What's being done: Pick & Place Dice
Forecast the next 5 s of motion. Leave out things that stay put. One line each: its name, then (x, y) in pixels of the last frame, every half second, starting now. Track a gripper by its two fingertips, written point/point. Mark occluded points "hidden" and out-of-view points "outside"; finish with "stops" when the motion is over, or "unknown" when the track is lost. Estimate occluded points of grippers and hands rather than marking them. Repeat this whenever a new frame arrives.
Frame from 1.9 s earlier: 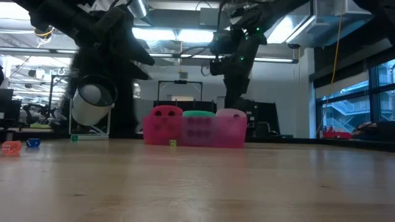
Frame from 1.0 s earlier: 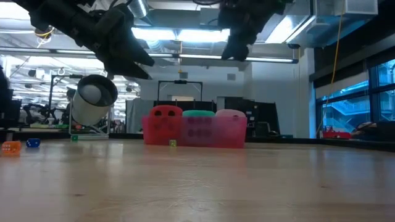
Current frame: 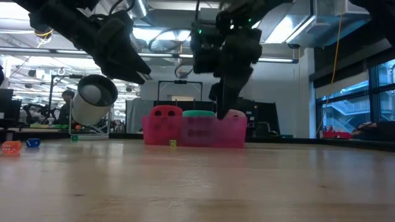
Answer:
pink basket with sponges: (194, 129) (196, 129) (197, 129) (197, 129) (197, 129) (197, 129) (197, 129) (197, 129) (200, 129) (203, 129) (203, 129)
robot's left gripper: (144, 79)/(148, 68) (144, 79)/(148, 68) (139, 85)/(142, 77) (130, 93)/(133, 88) (131, 92)/(135, 87) (140, 84)/(144, 77) (159, 113)/(168, 110) (159, 128)/(171, 125) (167, 136)/(174, 138) (172, 147)/(180, 151) (166, 153)/(172, 158)
robot's right gripper: (225, 105)/(220, 118) (228, 129)/(224, 131) (204, 116)/(201, 123) (199, 121)/(200, 122) (189, 108)/(192, 110) (208, 41)/(212, 47) (239, 42)/(239, 51) (241, 39)/(240, 48) (241, 41)/(240, 50) (242, 44)/(241, 53) (243, 46)/(242, 55)

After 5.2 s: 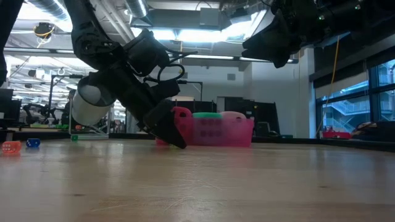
yellow die: hidden (172, 144) (173, 144) (175, 144) (177, 144) (182, 125) (187, 101) (191, 88) (194, 76) (198, 69) (201, 69)
robot's left gripper: (164, 156)/(168, 160) (160, 154)/(163, 157) (159, 154)/(160, 156) (164, 151)/(164, 151) (171, 146)/(171, 146) (176, 134)/(177, 134) (182, 91)/(183, 91) (185, 72)/(186, 73) (189, 74)/(189, 75) (195, 67)/(195, 67) (202, 67)/(202, 67)
robot's right gripper: (243, 46)/(242, 55) (243, 46)/(242, 55) (243, 46)/(242, 55) (243, 48)/(242, 57) (244, 50)/(243, 58) (244, 50)/(243, 59) (235, 61)/(236, 73) (210, 63)/(210, 78) (200, 55)/(200, 70) stops

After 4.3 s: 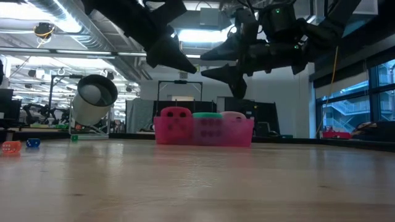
yellow die: (196, 69) (200, 69) (203, 69) (205, 68) (204, 68) (212, 73) (227, 86) (234, 102) hidden hidden hidden
robot's left gripper: (193, 68)/(194, 69) (200, 66)/(200, 66) (201, 68)/(201, 68) (201, 68)/(201, 69) (201, 64)/(203, 67) (182, 65)/(184, 69) (174, 78)/(177, 76) (172, 70)/(175, 65) (169, 77)/(172, 73) (168, 80)/(170, 76) (166, 83)/(169, 79)
robot's right gripper: (201, 58)/(201, 73) (198, 53)/(199, 68) (199, 58)/(199, 71) (199, 63)/(199, 67) (199, 63)/(199, 67) (205, 62)/(205, 65) (229, 91)/(230, 92) (231, 102)/(231, 103) (233, 126)/(233, 126) (234, 129)/(234, 129) (234, 134)/(234, 133)

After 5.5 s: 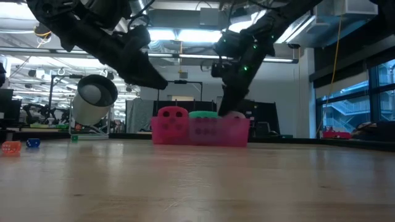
robot's left gripper: (165, 85)/(167, 82) (141, 94)/(144, 92) (107, 86)/(112, 84) (86, 108)/(94, 108) (68, 121)/(79, 123) (67, 122)/(79, 122) (64, 131)/(76, 133) (61, 137)/(73, 139) (58, 135)/(70, 138) (65, 136)/(77, 138) (74, 140)/(76, 141)
robot's right gripper: (219, 115)/(221, 116) (216, 66)/(218, 72) (229, 54)/(231, 65) (237, 58)/(236, 72) (241, 56)/(238, 71) (240, 56)/(238, 71) (241, 52)/(238, 68) (241, 51)/(238, 67) (241, 50)/(238, 67) (241, 50)/(238, 67) (244, 46)/(239, 64)

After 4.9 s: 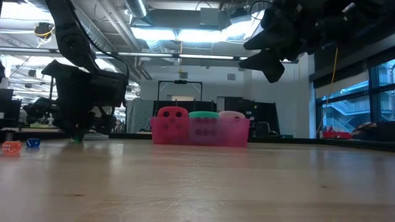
green die: (75, 139) (75, 139) (87, 137) (119, 121) (144, 87) (158, 89) (168, 96) hidden hidden hidden hidden
robot's left gripper: (73, 139)/(77, 140) (74, 142)/(76, 142) (87, 136)/(89, 136) (117, 121)/(118, 121) (143, 84)/(144, 83) (159, 85)/(160, 85) (171, 96)/(171, 95) (173, 107)/(174, 107) (178, 116)/(179, 115) (175, 124)/(176, 124) (177, 123)/(179, 123)

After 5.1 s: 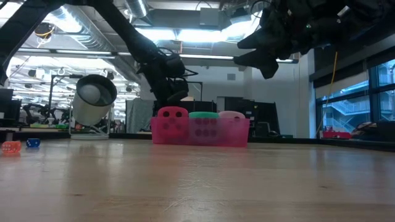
robot's left gripper: (178, 123)/(180, 122) (178, 119)/(183, 118) (186, 72)/(189, 67) (182, 49)/(182, 41) (180, 15)/(177, 2) (193, 25)/(192, 10) (201, 27)/(200, 11) stops
robot's right gripper: (237, 46)/(234, 61) (238, 48)/(235, 63) (237, 38)/(236, 50) (278, 22)/(269, 39) (361, 45)/(332, 68) outside/(385, 121) outside outside/(391, 154) outside/(391, 161) outside/(386, 168) outside/(391, 171)

